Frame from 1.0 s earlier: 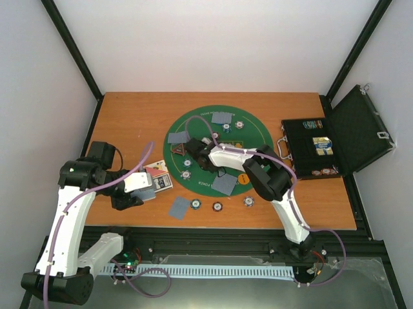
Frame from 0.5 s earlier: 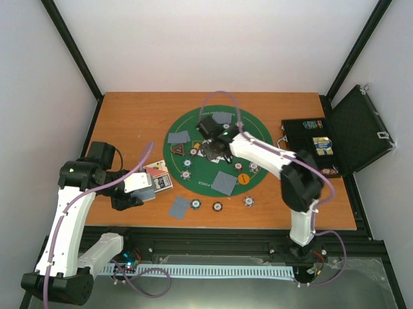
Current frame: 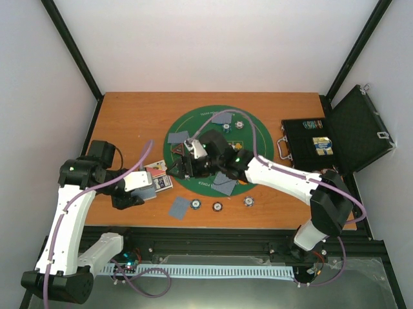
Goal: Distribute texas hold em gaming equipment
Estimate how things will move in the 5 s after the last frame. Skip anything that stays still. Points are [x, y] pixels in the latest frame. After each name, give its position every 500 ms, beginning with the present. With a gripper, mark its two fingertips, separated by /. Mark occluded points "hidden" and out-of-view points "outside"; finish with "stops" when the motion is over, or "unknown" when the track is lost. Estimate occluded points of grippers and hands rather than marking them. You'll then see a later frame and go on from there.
blue-backed playing card: [144, 191] [144, 191] [145, 191] [150, 189] [162, 181] [190, 158] [225, 144] [235, 146] stops
robot's right gripper: [167, 171]/[183, 171] [147, 186]/[159, 188] [137, 187]/[148, 191] [148, 188]/[156, 191] [157, 183]/[158, 183] [197, 149]/[197, 149] [234, 139]/[234, 139] [239, 144]/[249, 147] [204, 146]/[219, 149] [154, 184]/[165, 187] [139, 188]/[150, 191]

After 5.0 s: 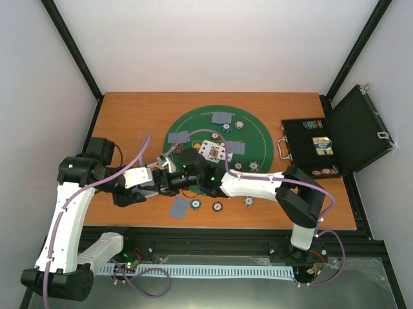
blue-backed card deck: [144, 189] [144, 191] [144, 193] [145, 194] [140, 194] [135, 194] [130, 194] stops
blue-backed playing card: [145, 189] [171, 173] [197, 157] [223, 141] [229, 143] [235, 146] [241, 148] stops
robot's left gripper: [142, 184]/[145, 200] [142, 184]/[145, 199] [141, 184]/[144, 199] [140, 190]/[143, 204] [127, 190]/[133, 200] [123, 192]/[129, 202] [120, 190]/[130, 207] [117, 162]/[132, 178] [128, 157]/[147, 160] [127, 145]/[148, 148] [122, 140]/[144, 140]
robot's right gripper: [138, 187]/[149, 191] [153, 185]/[158, 187] [166, 175]/[166, 175] [224, 140]/[224, 140] [246, 143]/[246, 143] [244, 144]/[246, 145] [245, 141]/[256, 148] [260, 128]/[281, 137] [296, 144]/[320, 154] [293, 145]/[316, 153] [284, 144]/[308, 148]

